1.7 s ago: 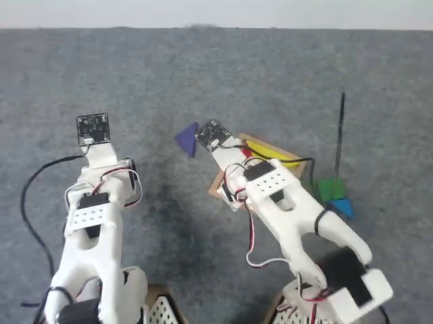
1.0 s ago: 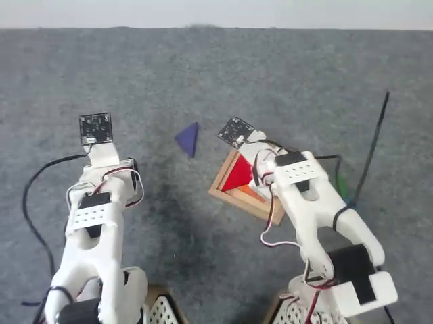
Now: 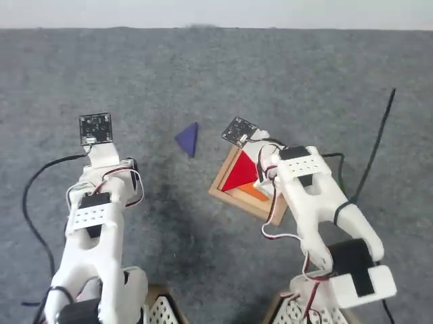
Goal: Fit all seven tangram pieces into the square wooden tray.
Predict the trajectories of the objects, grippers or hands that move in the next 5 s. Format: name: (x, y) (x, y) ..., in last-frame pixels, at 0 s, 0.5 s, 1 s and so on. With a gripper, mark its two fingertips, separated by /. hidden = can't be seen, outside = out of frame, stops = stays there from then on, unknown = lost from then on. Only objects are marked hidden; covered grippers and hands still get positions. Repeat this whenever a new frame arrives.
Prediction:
square wooden tray: (260, 178) (260, 178) (260, 178) (260, 178) (243, 178) (232, 178) (233, 179) stops
large red triangle: (241, 170) (241, 170) (241, 170) (241, 170) (223, 168) (215, 165) stops
large yellow triangle: (267, 159) (267, 159) (267, 159) (267, 159) (251, 160) (244, 162) (246, 163) stops
orange parallelogram: (260, 192) (261, 191) (262, 190) (262, 190) (242, 192) (223, 193) (224, 195) (225, 196) (222, 197) stops
small tan triangle: hidden hidden (276, 182) (276, 182) (255, 184) hidden (237, 193) (237, 193) hidden hidden (240, 193)
right gripper: (269, 188)/(277, 181) (282, 183)/(290, 177) (291, 181)/(299, 176) (287, 187)/(294, 182) (266, 191)/(272, 186) (244, 198)/(250, 193) (250, 190)/(256, 185) (242, 189)/(248, 185) (236, 196)/(242, 191) (240, 194)/(246, 189) (248, 185)/(254, 180)

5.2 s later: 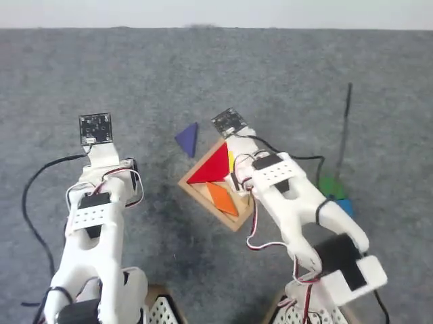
square wooden tray: (231, 182) (231, 182) (231, 182) (231, 182) (231, 181) (227, 181) (227, 181) (226, 180) (223, 176) stops
large red triangle: (214, 168) (214, 168) (214, 168) (214, 168) (214, 168) (212, 166) (211, 165) (211, 164) (210, 161) stops
orange parallelogram: (222, 198) (222, 198) (222, 198) (220, 197) (210, 193) (205, 191) (204, 190) (203, 188) (201, 184) stops
small tan triangle: (240, 193) (236, 200) (236, 200) (234, 198) (223, 188) (219, 186) (219, 185) (218, 183) (216, 180) stops
right gripper: (245, 188)/(251, 184) (239, 191)/(245, 186) (254, 197)/(260, 192) (246, 200)/(252, 195) (232, 196)/(238, 190) (229, 192)/(235, 187) (227, 201)/(233, 195) (226, 207)/(232, 201) (224, 205)/(230, 200) (244, 188)/(252, 187) (246, 196)/(253, 196)

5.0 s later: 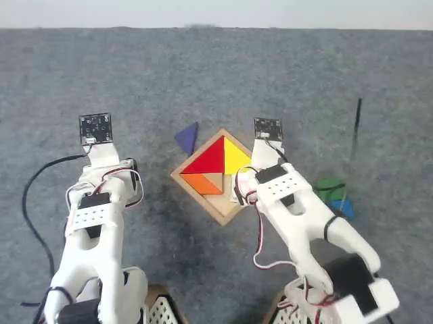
square wooden tray: (223, 176) (233, 179) (243, 181) stops
large red triangle: (210, 161) (214, 167) (222, 178) stops
orange parallelogram: (201, 184) (213, 192) (232, 200) (237, 202) stops
small tan triangle: (216, 180) (226, 184) (240, 188) (244, 189) stops
right gripper: (246, 196)/(253, 196) (263, 190)/(271, 188) (273, 178)/(280, 175) (274, 173)/(281, 170) (296, 178)/(304, 176) (337, 190)/(357, 182) (323, 191)/(349, 184) (318, 192)/(344, 185) (305, 185)/(328, 175) (283, 171)/(304, 160) (268, 175)/(287, 162)

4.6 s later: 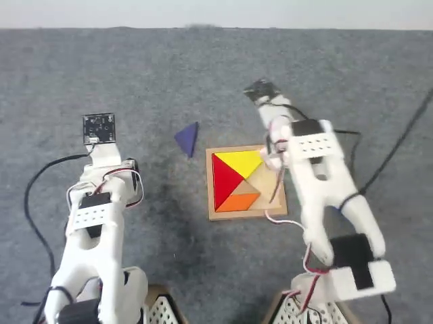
right gripper: (278, 169)/(299, 157) (265, 177)/(284, 163) (252, 186)/(269, 169) (252, 184)/(270, 168) (252, 180)/(270, 166) (250, 180)/(264, 168) (254, 181)/(264, 172) (261, 180)/(269, 174) (262, 185)/(270, 180) (267, 182)/(275, 176) (317, 184)/(327, 182)

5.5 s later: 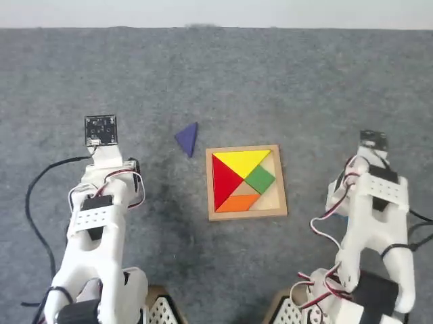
small blue triangle: (344, 207) hidden hidden hidden hidden (302, 168) (276, 163) (274, 162) (273, 162) (267, 163) (263, 163)
right gripper: (334, 209)/(353, 210) (334, 212)/(354, 204) (335, 212)/(352, 203) (337, 210)/(352, 202) (332, 196)/(346, 190) (295, 165)/(310, 162) (268, 160)/(283, 157) (265, 159)/(281, 157) (263, 159)/(281, 156) (255, 161)/(273, 157) (252, 156)/(270, 152)

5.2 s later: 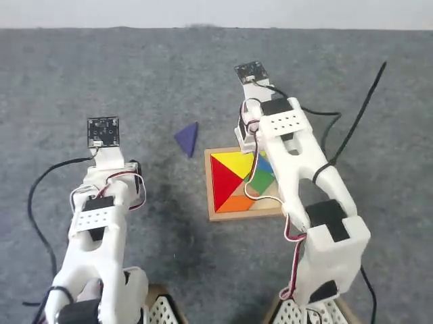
purple triangle: (188, 139) (188, 139) (188, 139) (188, 139) (188, 139) (188, 139) (188, 139) (188, 139) (186, 142) (183, 147) (180, 153)
left gripper: (113, 187)/(123, 186) (113, 187)/(123, 186) (113, 187)/(123, 186) (113, 187)/(123, 186) (114, 188)/(124, 188) (119, 185)/(129, 186) (147, 159)/(165, 162) (166, 137)/(189, 141) (167, 133)/(191, 137) (164, 137)/(190, 142) (161, 142)/(189, 147)
right gripper: (252, 153)/(270, 148) (263, 156)/(280, 153) (260, 160)/(274, 156) (254, 165)/(267, 160) (270, 174)/(282, 170) (290, 189)/(301, 186) (304, 210)/(314, 207) (302, 214)/(313, 211) stops

